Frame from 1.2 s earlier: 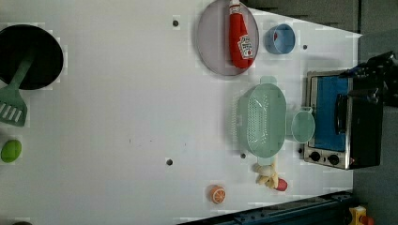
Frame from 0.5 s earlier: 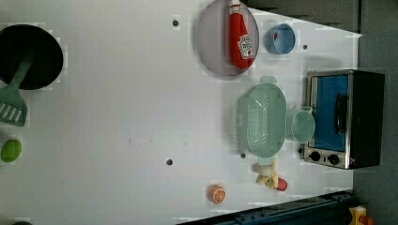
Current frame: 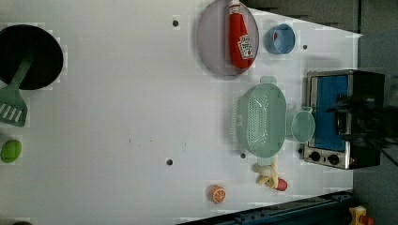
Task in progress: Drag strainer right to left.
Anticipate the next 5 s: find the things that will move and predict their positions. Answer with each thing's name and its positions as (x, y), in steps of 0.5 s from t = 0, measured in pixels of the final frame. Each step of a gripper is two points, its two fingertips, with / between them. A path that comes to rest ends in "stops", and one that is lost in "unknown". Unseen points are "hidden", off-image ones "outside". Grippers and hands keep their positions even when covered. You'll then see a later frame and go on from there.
green oval strainer: (261, 121) (261, 121) (261, 121) (261, 121) (258, 120) (247, 116) (232, 115) (216, 116) (205, 113) (190, 112) (174, 111)
black two-finger gripper: (326, 111)/(339, 137) (288, 104)/(297, 131) (259, 103)/(263, 129) (248, 107)/(248, 133) (245, 107)/(245, 135) (232, 105)/(232, 134) (213, 105)/(214, 134) (194, 105)/(196, 136) (183, 102)/(184, 133) (166, 98)/(167, 130) (149, 98)/(150, 131)

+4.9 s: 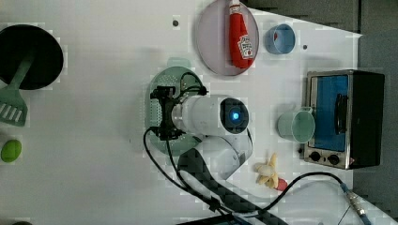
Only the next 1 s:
green oval strainer: (175, 111) (168, 114) (162, 116)
black two-finger gripper: (150, 96)/(151, 130) (143, 103)/(146, 136) (136, 110)/(142, 142)

